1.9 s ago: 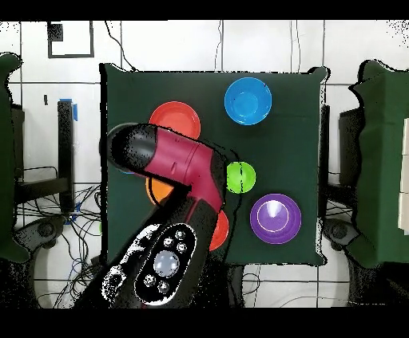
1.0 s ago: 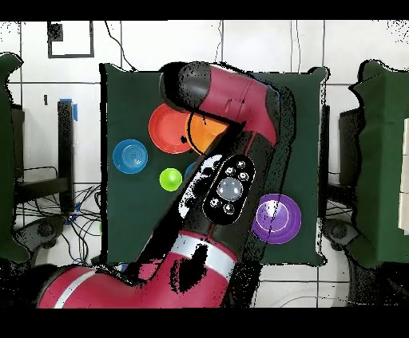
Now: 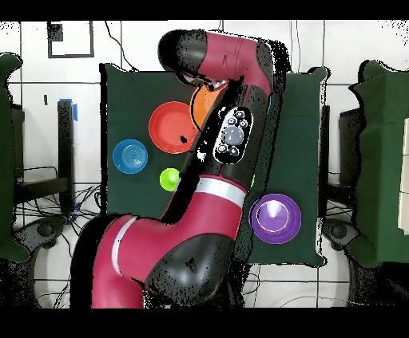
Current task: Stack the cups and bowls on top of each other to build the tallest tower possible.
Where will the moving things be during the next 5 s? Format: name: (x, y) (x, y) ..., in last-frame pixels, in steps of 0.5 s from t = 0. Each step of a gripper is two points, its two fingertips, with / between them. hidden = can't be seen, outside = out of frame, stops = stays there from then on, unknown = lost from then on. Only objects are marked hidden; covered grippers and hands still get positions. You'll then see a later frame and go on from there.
large orange bowl: (228, 107) (236, 100) (237, 94) (238, 94) (242, 96) (245, 96) (247, 97) (248, 97) stops
gripper: (222, 77)/(222, 77) (233, 71)/(233, 71) (234, 62)/(234, 62) (229, 66)/(229, 66) (232, 70)/(232, 70) (235, 70)/(235, 70) (239, 72)/(239, 72) (239, 72)/(239, 72) (238, 68)/(245, 78) (242, 66)/(249, 76) (233, 64)/(240, 74)

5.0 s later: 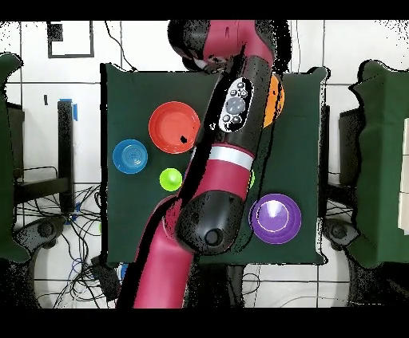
gripper: (233, 64)/(240, 74) (212, 65)/(219, 76) (201, 63)/(207, 76) (207, 72)/(213, 85) (209, 90)/(215, 104) (214, 103)/(219, 116) (218, 106)/(223, 120) (225, 111)/(229, 125) (242, 117)/(246, 130) (261, 130)/(265, 143) (271, 146)/(275, 158)

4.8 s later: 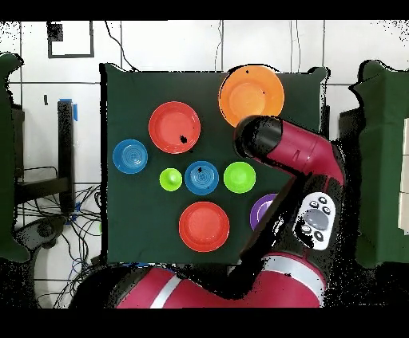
gripper: (270, 142)/(274, 155) (274, 155)/(278, 167) (274, 161)/(278, 173) (270, 163)/(274, 174) (269, 163)/(274, 174) (269, 166)/(273, 177) (269, 176)/(273, 188) (270, 190)/(275, 202) (270, 192)/(275, 203) stops

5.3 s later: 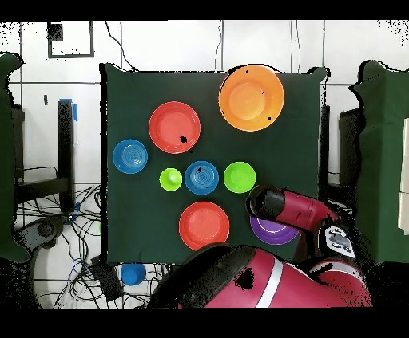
purple bowl: (275, 219) (275, 219) (276, 220) (276, 220) (278, 217) (274, 209) (271, 194) (270, 171) (272, 138) (270, 99) (260, 69)
gripper: (268, 195)/(272, 206) (265, 195)/(270, 206) (267, 199)/(268, 202) (266, 199)/(268, 203) (270, 198)/(271, 199) (269, 191)/(269, 191) (262, 178)/(262, 178) (263, 149)/(263, 149) (267, 112)/(267, 112) (264, 78)/(264, 78) (249, 53)/(249, 53)

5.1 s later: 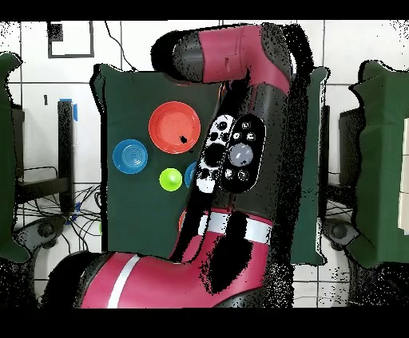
purple bowl: (258, 62) (267, 47) (277, 43) (274, 60) (263, 65) (260, 60) (264, 70) (268, 75) (269, 75) (271, 78) (271, 80)
gripper: (246, 49)/(246, 49) (248, 25)/(248, 25) (255, 17)/(255, 17) (251, 40)/(251, 40) (239, 48)/(239, 48) (236, 37)/(236, 37) (243, 51)/(243, 51) (248, 58)/(248, 58) (251, 58)/(251, 58) (254, 65)/(254, 65) (254, 65)/(254, 65)

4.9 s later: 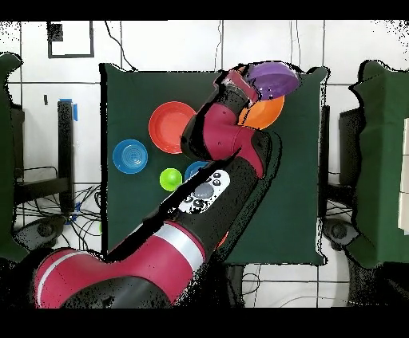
purple bowl: (272, 80) (266, 79) (258, 82) (257, 83) (257, 75) (259, 70) (258, 70) (253, 72) (252, 73) (254, 72) (256, 71)
gripper: (255, 65)/(255, 65) (251, 63)/(251, 63) (243, 66)/(243, 66) (241, 68)/(241, 68) (243, 63)/(243, 63) (242, 56)/(242, 56) (243, 53)/(247, 58) (239, 51)/(249, 62) (237, 50)/(246, 61) (237, 51)/(246, 61) (240, 51)/(250, 60)

